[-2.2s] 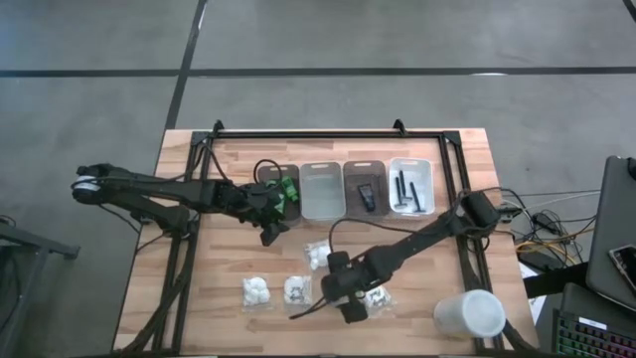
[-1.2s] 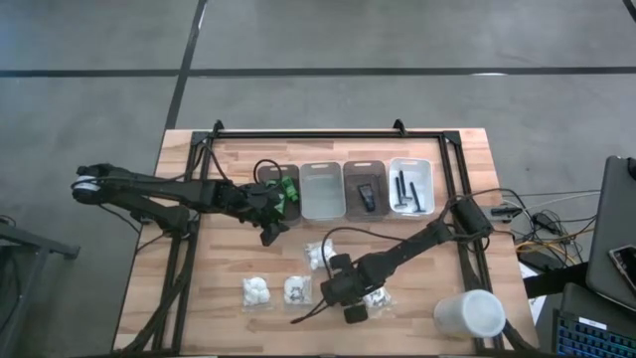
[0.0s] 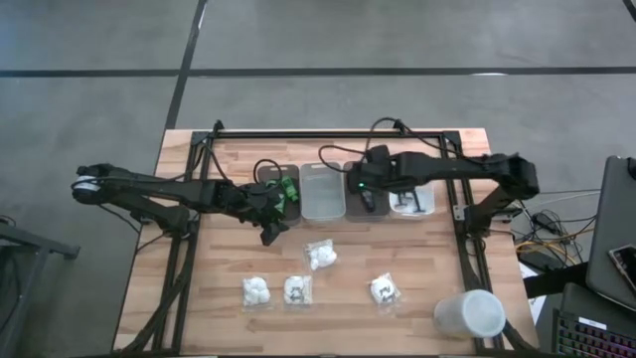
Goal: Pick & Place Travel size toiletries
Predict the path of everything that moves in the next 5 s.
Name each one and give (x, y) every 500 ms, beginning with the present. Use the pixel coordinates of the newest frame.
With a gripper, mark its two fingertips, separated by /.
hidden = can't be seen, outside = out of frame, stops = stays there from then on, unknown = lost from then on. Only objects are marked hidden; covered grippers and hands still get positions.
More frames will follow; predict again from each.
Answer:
small black bottle: hidden hidden hidden hidden (371, 169) (370, 170) hidden hidden hidden (374, 184) (374, 184)
robot's right gripper: (369, 174)/(373, 173) (364, 169)/(376, 165) (358, 177)/(371, 167) (376, 178)/(394, 169) (366, 151)/(384, 149) (360, 168)/(377, 163) (352, 188)/(365, 185) (352, 232)/(363, 222) (364, 279)/(379, 265) (381, 295)/(402, 288) (379, 311)/(397, 303)

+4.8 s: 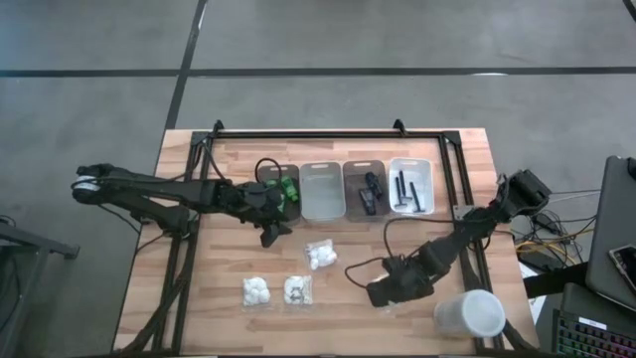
bag of cotton balls: (385, 290) (384, 290) (383, 288) (383, 288) (383, 288) (379, 270) (376, 251) (367, 229) (336, 198) (321, 195) (318, 206)
robot's left gripper: (289, 220)/(292, 230) (289, 219)/(292, 229) (289, 219)/(293, 228) (289, 216)/(294, 226) (289, 216)/(294, 225) (289, 216)/(294, 225) (289, 216)/(294, 224) (290, 212)/(295, 222) (288, 220)/(292, 231) (271, 244)/(274, 256) (252, 272)/(251, 286)
robot's right gripper: (378, 306)/(399, 302) (389, 317)/(396, 299) (393, 308)/(393, 295) (390, 322)/(392, 307) (390, 308)/(391, 293) (382, 296)/(382, 293) (381, 276)/(381, 276) (375, 235)/(375, 235) (343, 190)/(343, 190) (325, 196)/(327, 193) (317, 205)/(325, 189)

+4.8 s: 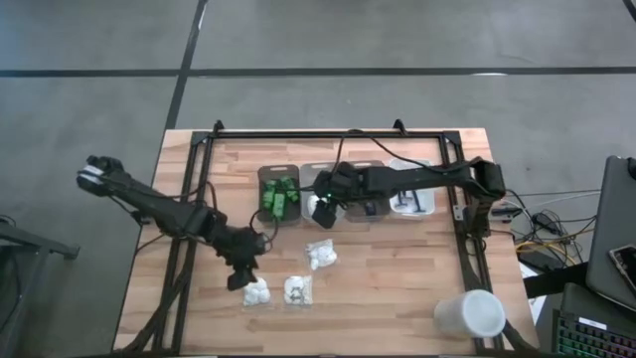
bag of cotton balls: (256, 292) (256, 292) (256, 292) (256, 294) (255, 298) (263, 291) (299, 237) (325, 194) stops
robot's left gripper: (257, 268)/(257, 281) (238, 274)/(243, 284) (254, 272)/(259, 280) (263, 277)/(266, 287) (260, 288)/(260, 293) (268, 286)/(268, 286) (297, 224)/(297, 224) (322, 182)/(322, 182) (323, 178)/(328, 183) (318, 171)/(325, 184) (305, 226)/(306, 240)
robot's right gripper: (318, 201)/(325, 188) (324, 221)/(335, 200) (325, 235)/(337, 216) (325, 236)/(338, 216) (326, 235)/(337, 218) (324, 223)/(334, 209) (343, 210)/(352, 196) (353, 213)/(362, 201) (356, 219)/(364, 209) stops

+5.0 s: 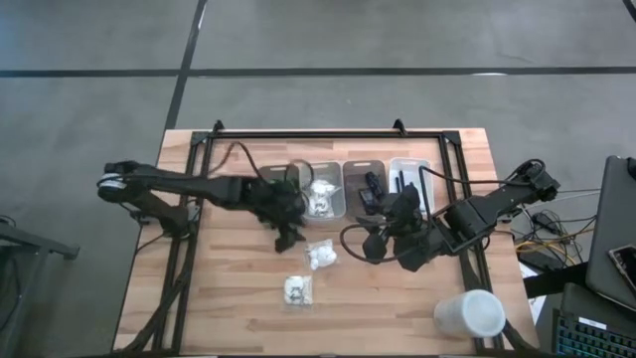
bag of cotton balls: (321, 255) (321, 255) (321, 255) (320, 255) (319, 254) (325, 212) (324, 194) (322, 198) (321, 202) stops
robot's left gripper: (304, 224)/(305, 237) (317, 232)/(320, 246) (319, 245)/(321, 258) (314, 246)/(315, 258) (315, 251)/(315, 253) (319, 214)/(319, 214) (315, 187)/(317, 191) (308, 205)/(312, 223) (266, 262)/(273, 276) (274, 273)/(286, 275) (289, 280)/(301, 284)

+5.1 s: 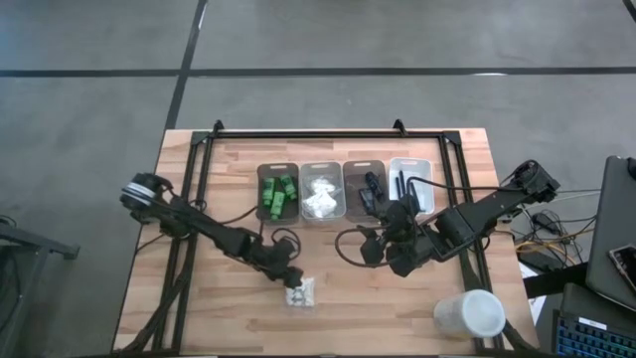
bag of cotton balls: (300, 293) (308, 257) (315, 220) (323, 183) stops
robot's left gripper: (290, 281)/(301, 286) (295, 283)/(296, 284) (306, 216)/(306, 216) (319, 177)/(319, 177) (315, 170)/(318, 172) (312, 162)/(321, 169) (306, 154)/(314, 161) (316, 195)/(318, 203) (287, 210)/(282, 217) (252, 198)/(244, 204) (228, 194)/(220, 205)
robot's right gripper: (358, 225)/(369, 213) (359, 225)/(369, 214) (358, 219)/(369, 206) (357, 211)/(370, 197) (358, 210)/(370, 198) (358, 198)/(373, 186) (360, 189)/(375, 172) (364, 213)/(376, 191) (397, 223)/(397, 205) (410, 218)/(404, 207) (432, 234)/(417, 214)

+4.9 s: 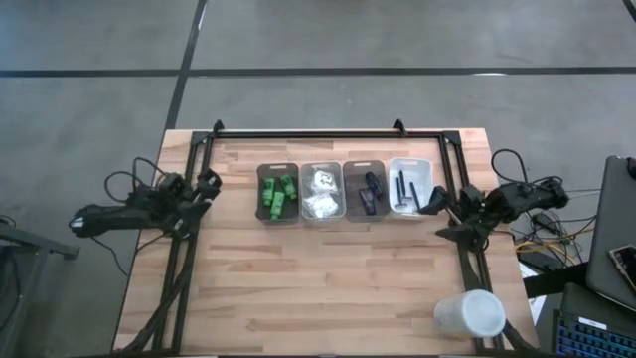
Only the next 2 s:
robot's left gripper: (228, 193)/(220, 204) (237, 194)/(231, 205) (239, 195)/(233, 206) (252, 208)/(250, 218) (252, 206)/(251, 216)
robot's right gripper: (433, 233)/(417, 214) (423, 238)/(412, 219) (420, 239)/(410, 223) stops

